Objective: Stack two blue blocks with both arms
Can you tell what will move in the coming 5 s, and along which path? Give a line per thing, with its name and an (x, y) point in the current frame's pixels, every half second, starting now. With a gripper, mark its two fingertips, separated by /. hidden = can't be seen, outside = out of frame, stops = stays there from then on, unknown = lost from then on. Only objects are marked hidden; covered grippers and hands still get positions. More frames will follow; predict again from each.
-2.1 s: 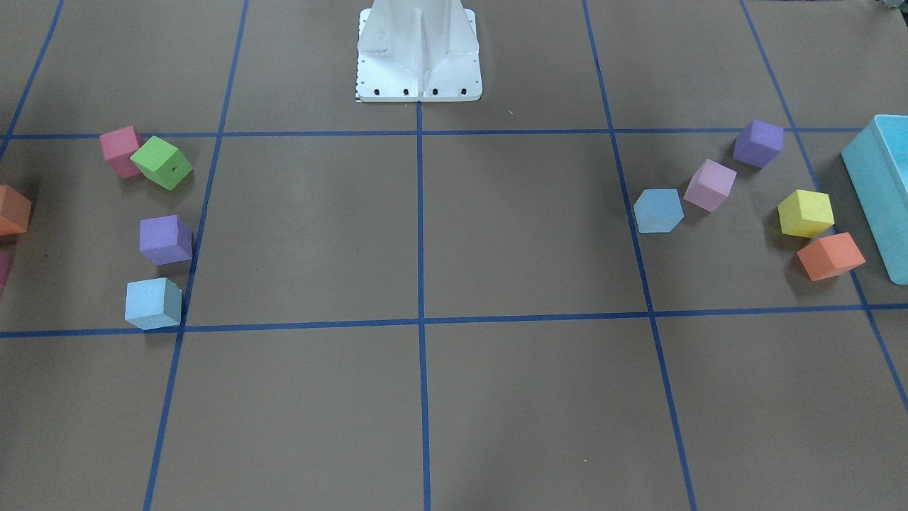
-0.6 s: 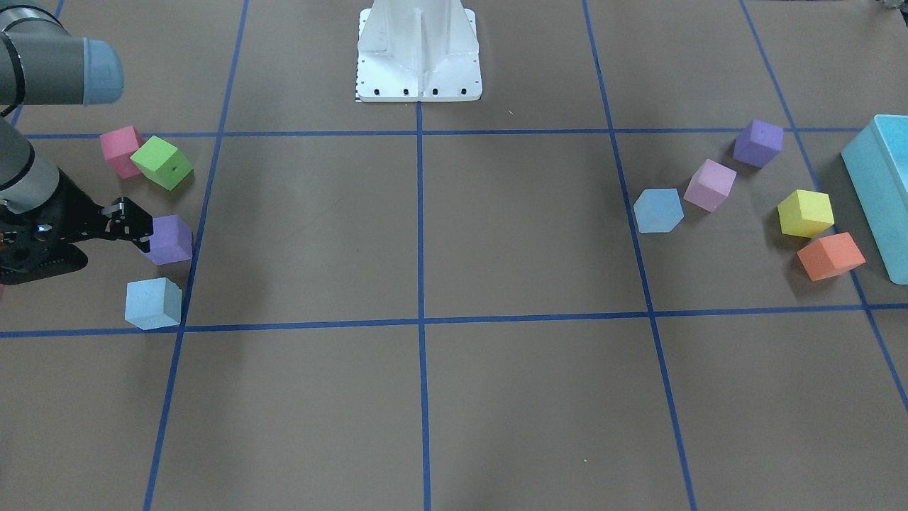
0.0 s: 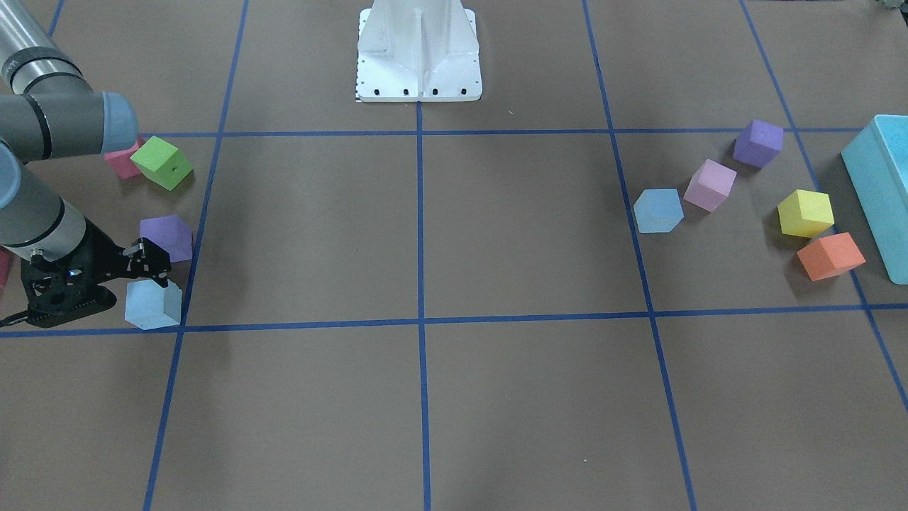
light blue block: (153, 304) (153, 304) (153, 304) (153, 304) (153, 304) (158, 306) (162, 308) (184, 307) (262, 283) (332, 260) (382, 241)
robot's right gripper: (166, 292)/(108, 311) (172, 301)/(115, 321) (170, 300)/(113, 319) (176, 300)/(120, 317) (184, 296)/(130, 313) (186, 296)/(134, 312) (182, 301)/(150, 312) (188, 310)/(155, 320) (254, 293)/(217, 301) (360, 250)/(327, 252) (412, 225)/(382, 225)

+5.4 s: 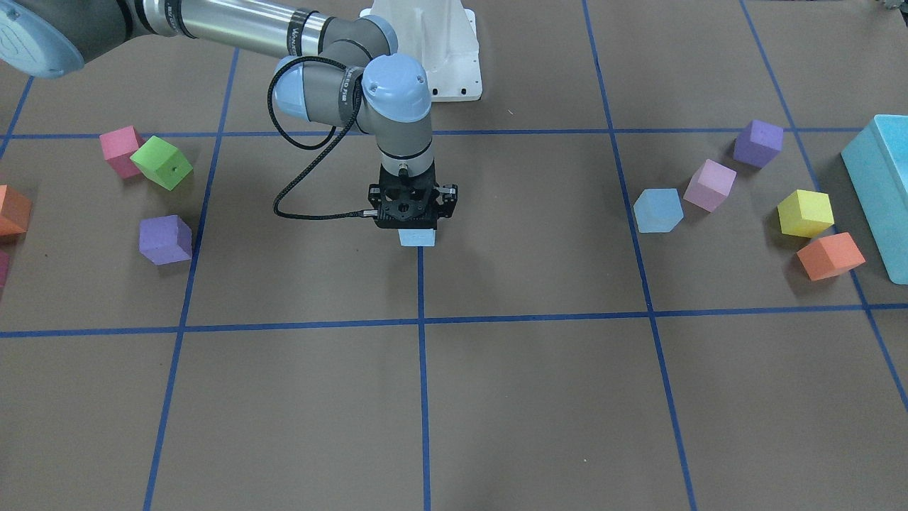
robot's left gripper: outside outside outside outside outside (821, 229)/(769, 231) (752, 240)/(704, 244) (711, 233)/(664, 237) (702, 221)/(655, 224) (691, 216)/(646, 218) (685, 214)/(640, 215)
robot's right gripper: (432, 224)/(401, 224) (435, 228)/(404, 228) (443, 225)/(397, 227) (407, 255)/(354, 260) (176, 310)/(106, 324) outside outside outside stops

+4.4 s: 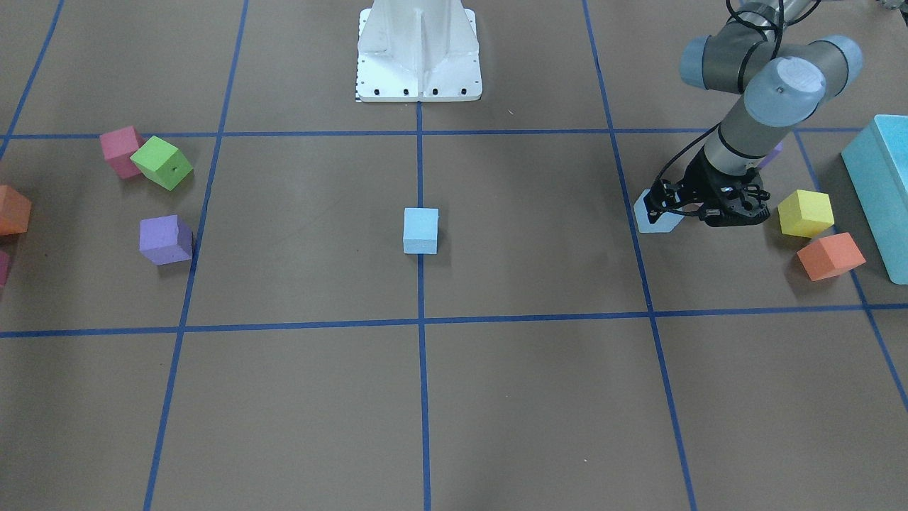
light blue block: (658, 210) (658, 210) (658, 210) (657, 209) (646, 201) (603, 198) (540, 211) (485, 223) (462, 222) (439, 221) (425, 219)
robot's left gripper: (694, 217)/(648, 219) (686, 214)/(641, 216) (683, 215)/(642, 216) (674, 217)/(646, 217) (659, 207)/(632, 207) (616, 202)/(587, 202) (568, 216)/(539, 217) (489, 224)/(459, 225) (441, 219)/(411, 221) stops

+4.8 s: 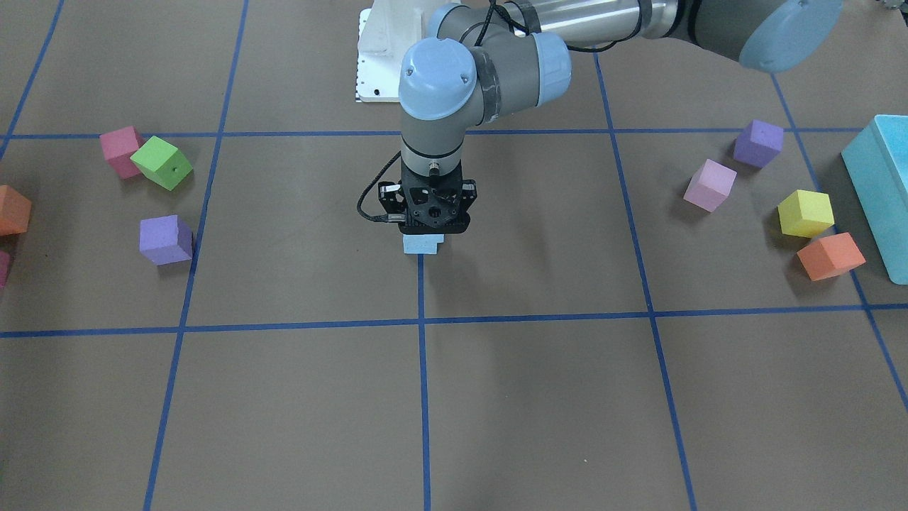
robot's left gripper: (441, 226)/(410, 226) (440, 224)/(411, 224) (437, 221)/(407, 220) (435, 219)/(406, 219) (445, 212)/(392, 209) (559, 202)/(495, 193) (823, 200)/(749, 187) outside outside outside outside

